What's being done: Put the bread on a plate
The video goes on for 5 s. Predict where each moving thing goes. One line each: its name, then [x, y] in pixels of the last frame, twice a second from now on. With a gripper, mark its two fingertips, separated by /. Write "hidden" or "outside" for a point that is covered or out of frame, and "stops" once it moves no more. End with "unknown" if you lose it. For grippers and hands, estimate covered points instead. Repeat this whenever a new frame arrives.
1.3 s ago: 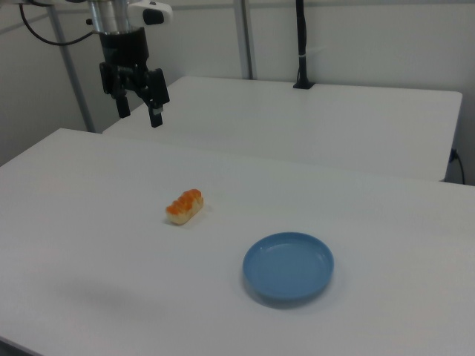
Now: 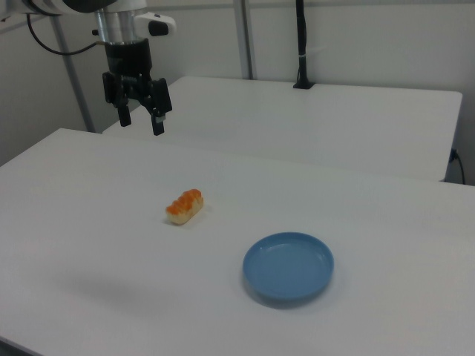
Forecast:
orange-topped bread loaf: [185, 207] [185, 207] [185, 207] [185, 207] [185, 207] [185, 207] [191, 203] [207, 192] [230, 195] [263, 224] [295, 253]
gripper: [158, 134]/[128, 127] [162, 134]/[131, 127] [181, 142]/[152, 136] [195, 166]/[168, 158] [189, 188]/[166, 180] [192, 208]/[170, 200] [188, 211]/[179, 208] [192, 196]/[186, 194] [238, 191]/[230, 190] [276, 228]/[267, 225] [299, 256]/[287, 253]

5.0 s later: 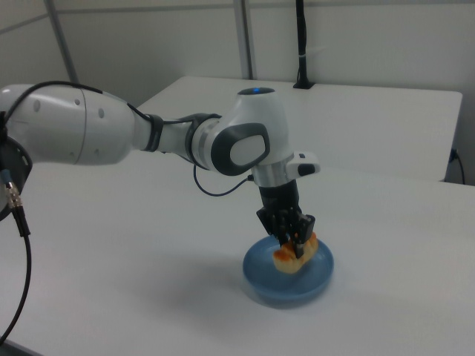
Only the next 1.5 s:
orange-topped bread loaf: [295, 253] [294, 259] [293, 265] [293, 265]
gripper: [299, 255]/[287, 252] [307, 257]/[276, 249] [291, 213]/[261, 203] [215, 160]/[186, 151]

